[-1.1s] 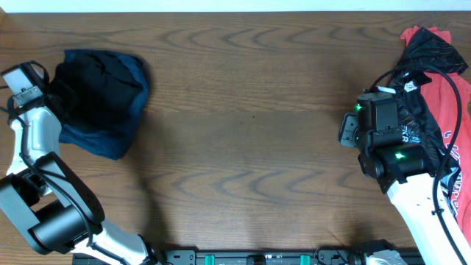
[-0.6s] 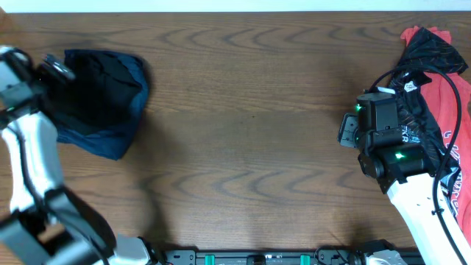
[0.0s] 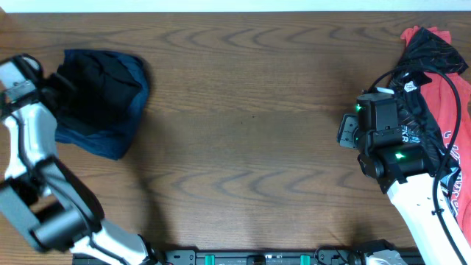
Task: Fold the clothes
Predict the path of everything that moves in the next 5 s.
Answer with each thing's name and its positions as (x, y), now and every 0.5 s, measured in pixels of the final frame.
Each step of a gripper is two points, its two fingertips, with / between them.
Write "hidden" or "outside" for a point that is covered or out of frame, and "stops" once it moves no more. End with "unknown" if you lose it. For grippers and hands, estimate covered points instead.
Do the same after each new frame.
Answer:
black folded garment: (95, 93) (112, 84) (115, 84) stops
navy blue folded garment: (99, 102) (110, 95) stops
robot's left gripper: (58, 93)/(67, 85) (101, 89)/(115, 75) (101, 57)/(125, 43) (148, 96)/(169, 82) (151, 87)/(174, 75) (161, 92)/(193, 91) (141, 135)/(182, 138) (104, 154)/(154, 155) stops
robot's right gripper: (347, 121)/(373, 126) (347, 121)/(373, 126) (347, 121)/(373, 126) (347, 121)/(373, 126) (346, 122)/(374, 127) (334, 119)/(373, 125) (344, 123)/(385, 129) (377, 145)/(423, 156) (374, 163)/(420, 174) (376, 163)/(422, 176) (364, 148)/(407, 153)

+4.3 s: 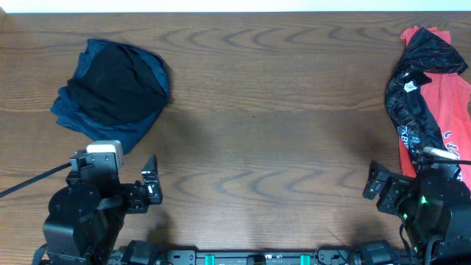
robot's left gripper: (106, 156)/(154, 157) (106, 157)/(154, 157) (105, 157)/(154, 157) (105, 157)/(154, 157) (105, 157)/(154, 157) (105, 157)/(154, 157) (103, 185)/(148, 179) (117, 158)/(157, 152) (120, 152)/(158, 147) stops
robot's right gripper: (374, 163)/(419, 174) (375, 151)/(419, 162) (352, 143)/(393, 141) (344, 148)/(383, 147) stops

